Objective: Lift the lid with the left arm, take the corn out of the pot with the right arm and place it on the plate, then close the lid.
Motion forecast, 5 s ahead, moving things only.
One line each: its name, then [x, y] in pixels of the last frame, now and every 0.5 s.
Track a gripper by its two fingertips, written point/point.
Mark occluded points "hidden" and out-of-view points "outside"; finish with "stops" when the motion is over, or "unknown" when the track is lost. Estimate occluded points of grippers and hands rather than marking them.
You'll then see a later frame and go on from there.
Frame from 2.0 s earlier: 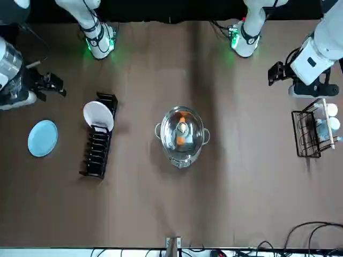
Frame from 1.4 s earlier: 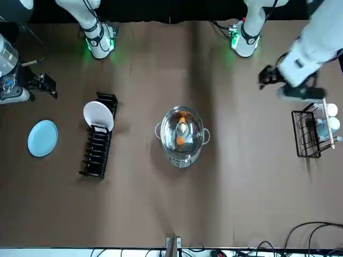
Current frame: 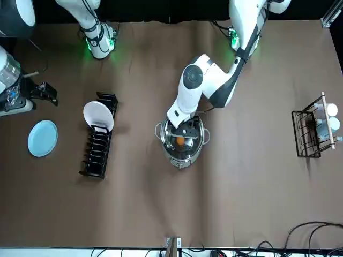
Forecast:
glass pot lid: [182, 131] [182, 131] [182, 131] [182, 131] [182, 131] [182, 131] [183, 131] [184, 130] [195, 136] [230, 142] [264, 144]
left gripper: [57, 106]/[56, 98] [58, 107]/[57, 99] [61, 108]/[60, 100] [65, 110]/[65, 102] [68, 109]/[67, 101] [68, 109]/[67, 101] [68, 110]/[67, 102] [67, 111]/[66, 103] [71, 113]/[69, 105] [96, 116]/[94, 107] [131, 127]/[132, 119]
right gripper: [179, 130]/[186, 124] [179, 130]/[186, 124] [179, 130]/[185, 125] [180, 130]/[185, 125] [180, 129]/[184, 126] [180, 129]/[184, 126] [181, 129]/[185, 125] [182, 128]/[186, 125] [193, 134]/[198, 131] [226, 141]/[229, 136] [261, 145]/[262, 140]

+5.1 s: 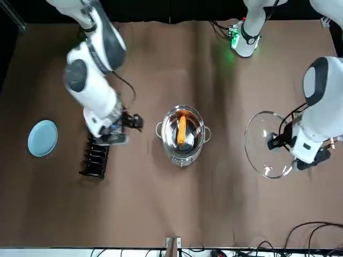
glass pot lid: [271, 145] [272, 144] [271, 144] [271, 144] [271, 143] [270, 143] [270, 143] [260, 140] [245, 135] [229, 130] [210, 124]
orange corn cob: [182, 130] [182, 130] [182, 130] [182, 130] [182, 130] [183, 130] [184, 130] [183, 129] [183, 129] [182, 129] [171, 130]
left gripper: [141, 132]/[142, 124] [173, 127]/[174, 119] [176, 128]/[180, 122] [177, 129]/[184, 126] [178, 130]/[188, 129] [179, 130]/[188, 129] [180, 130]/[188, 129] [180, 130]/[187, 129] [180, 130]/[187, 129] [178, 130]/[185, 129] [167, 130]/[174, 130]
right gripper: [270, 147]/[270, 141] [270, 147]/[270, 141] [270, 147]/[270, 141] [269, 146]/[269, 141] [268, 146]/[268, 141] [268, 146]/[268, 141] [268, 146]/[268, 141] [258, 142]/[258, 137] [242, 136]/[242, 131] [225, 130]/[226, 125] [205, 123]/[207, 118]

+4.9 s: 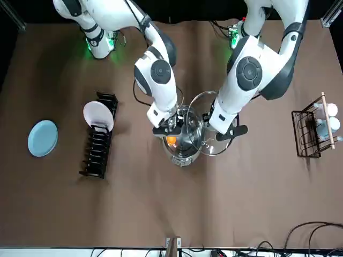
glass pot lid: [211, 124] [208, 126] [190, 127] [181, 128] stops
orange corn cob: [173, 129] [156, 138] [123, 147] [85, 156] [48, 153] [37, 147] [37, 141] [41, 139] stops
left gripper: [169, 130]/[176, 129] [152, 137]/[160, 136] [123, 145]/[131, 144] [87, 154]/[93, 151] [51, 152]/[56, 150] [40, 146]/[44, 144] [40, 141]/[44, 139] [43, 139]/[48, 138] [44, 141]/[49, 137] [39, 139]/[44, 136] [38, 133]/[43, 129]
right gripper: [205, 123]/[207, 118] [204, 125]/[205, 120] [187, 126]/[191, 122] [179, 125]/[183, 122] [179, 126]/[183, 123] [180, 127]/[184, 124] [180, 127]/[184, 124] [181, 127]/[185, 124] [180, 128]/[186, 123] [179, 128]/[186, 123] [188, 128]/[193, 121]

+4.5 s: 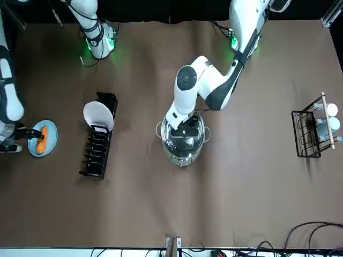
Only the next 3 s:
left gripper: [39, 139]/[44, 136] [38, 132]/[43, 129] [38, 126]/[41, 122] [40, 116]/[42, 111] [48, 100]/[47, 91] [48, 97]/[47, 88] [48, 100]/[46, 91]
right gripper: [179, 128]/[186, 123] [188, 128]/[193, 121] [198, 128]/[200, 120] [212, 125]/[212, 116] [237, 116]/[235, 107] [248, 109]/[245, 100] [259, 94]/[258, 84]

